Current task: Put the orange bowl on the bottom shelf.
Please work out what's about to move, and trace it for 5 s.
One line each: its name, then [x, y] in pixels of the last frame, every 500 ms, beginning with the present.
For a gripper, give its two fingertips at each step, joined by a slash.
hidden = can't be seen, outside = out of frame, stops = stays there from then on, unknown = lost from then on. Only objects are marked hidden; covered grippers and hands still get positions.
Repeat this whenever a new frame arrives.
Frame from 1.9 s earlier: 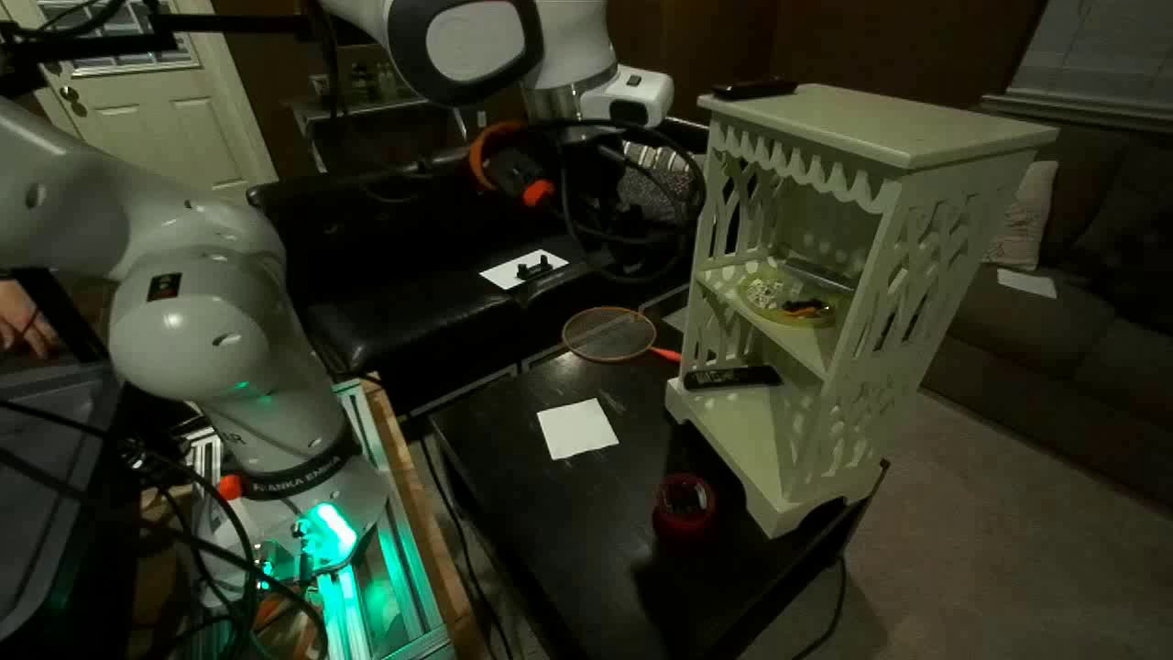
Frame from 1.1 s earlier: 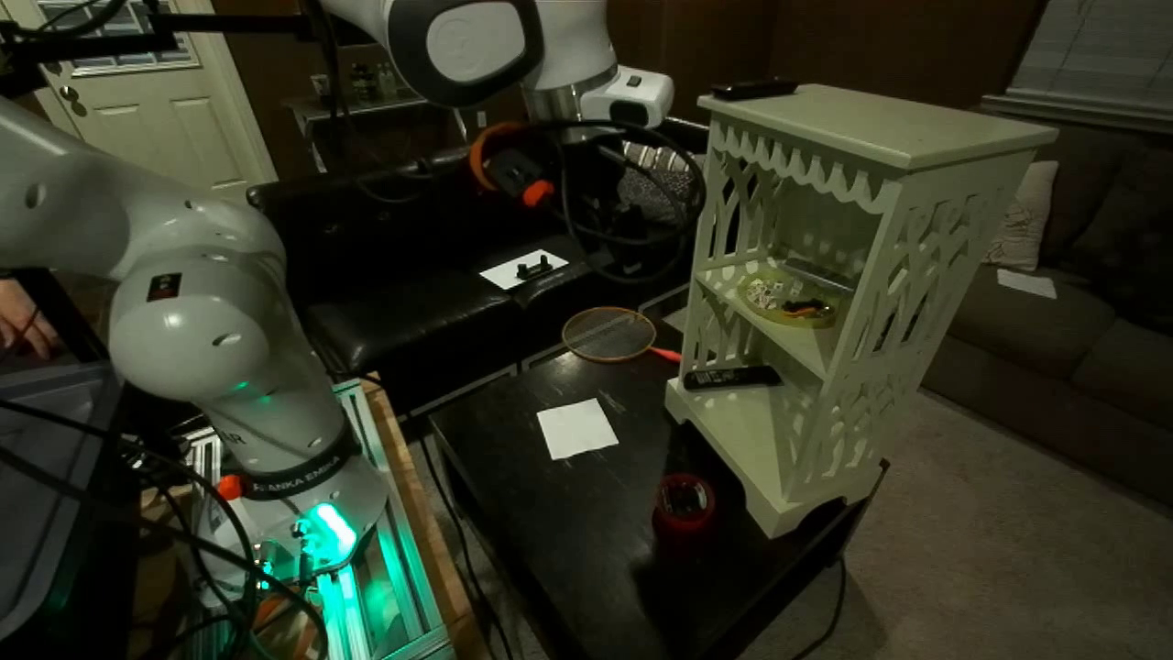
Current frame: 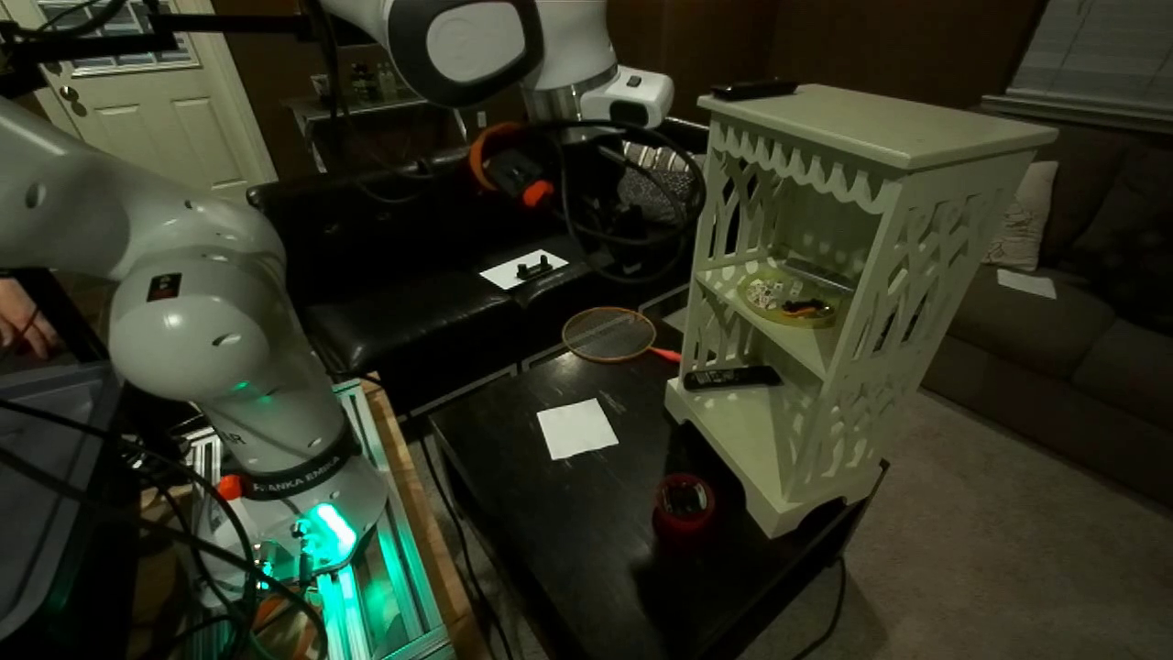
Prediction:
gripper: [636, 283]/[599, 253] [636, 305]/[600, 275] [639, 367]/[606, 337] [639, 410]/[608, 380] [659, 421]/[627, 394] [700, 425]/[663, 402] [712, 438]/[673, 416] [719, 449]/[679, 428] [718, 473]/[676, 451] [720, 490]/[678, 467] [720, 491]/[678, 468]

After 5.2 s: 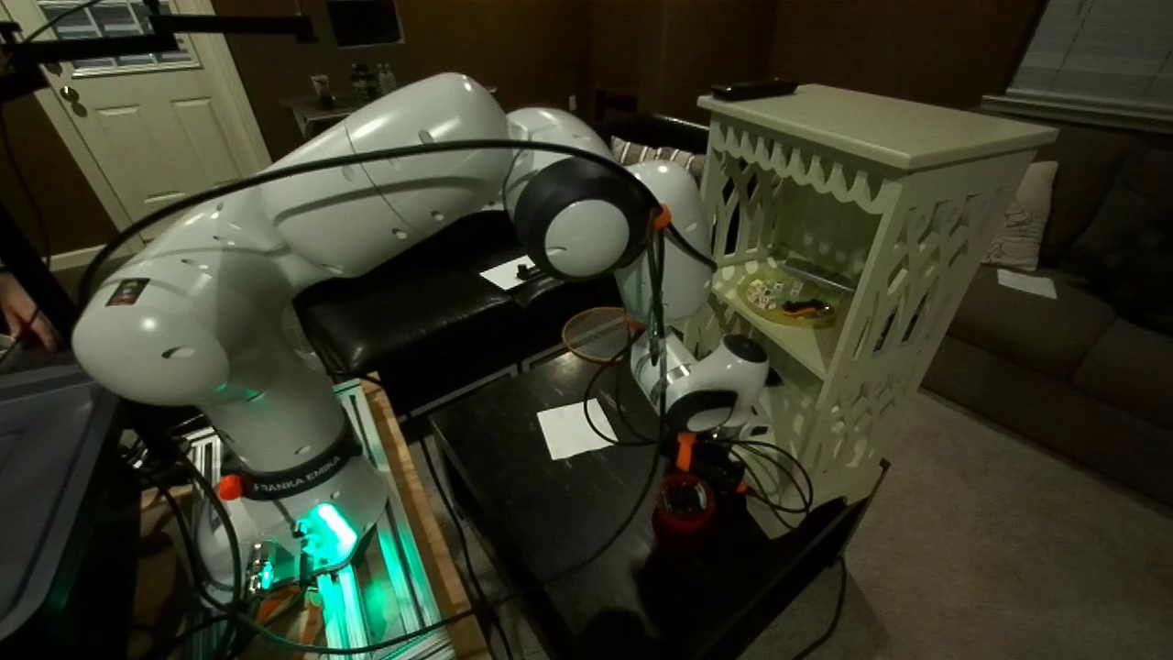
orange bowl: [686, 502] [686, 502] [686, 502] [686, 502] [687, 507] [684, 506] [679, 499] [675, 482] [671, 463] hidden hidden
gripper: [718, 496]/[677, 473] [727, 502]/[686, 479] [743, 515]/[703, 492] [739, 527]/[704, 508] [729, 536]/[705, 523] [712, 531]/[710, 530] [706, 527]/[705, 526] [686, 492]/[685, 490] [682, 485]/[681, 483] [705, 484]/[704, 482] [737, 496]/[736, 494]

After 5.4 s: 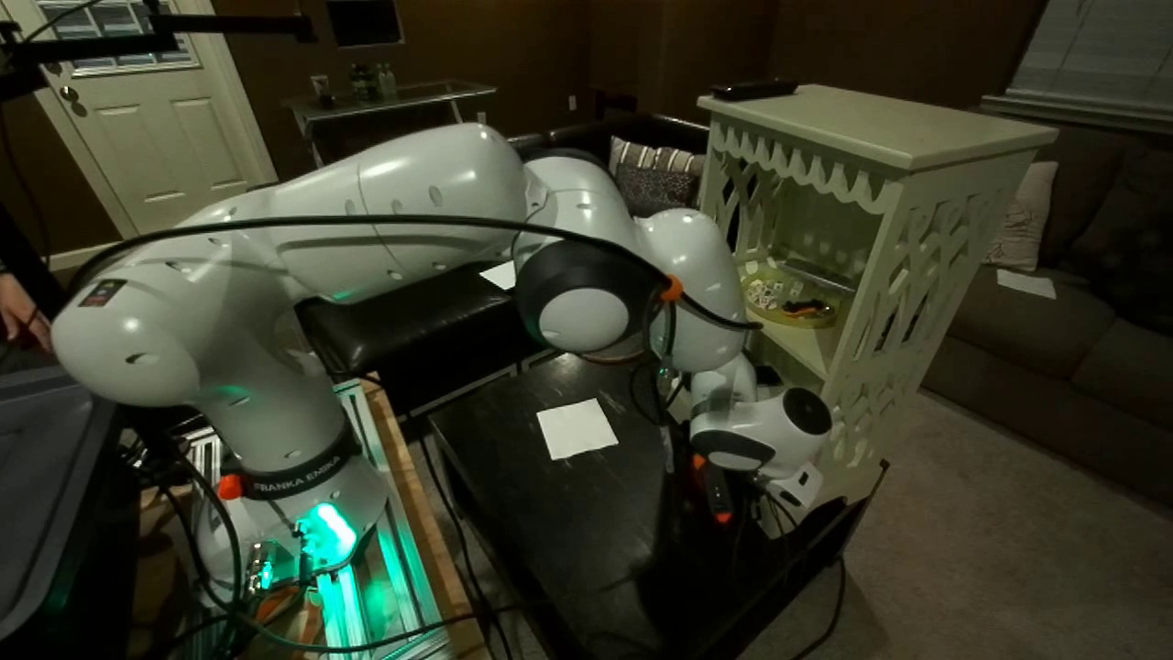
orange bowl: hidden hidden hidden hidden [726, 429] [735, 429] [746, 429] [750, 432] [751, 433] hidden hidden
gripper: [732, 504]/[732, 502] [725, 502]/[724, 500] [717, 496]/[716, 494] [718, 474]/[718, 473] [713, 461]/[713, 459] [730, 447]/[731, 446] [736, 449]/[737, 448] [738, 450]/[743, 441] [734, 456]/[748, 430] [746, 465]/[757, 430] [742, 492]/[736, 450]

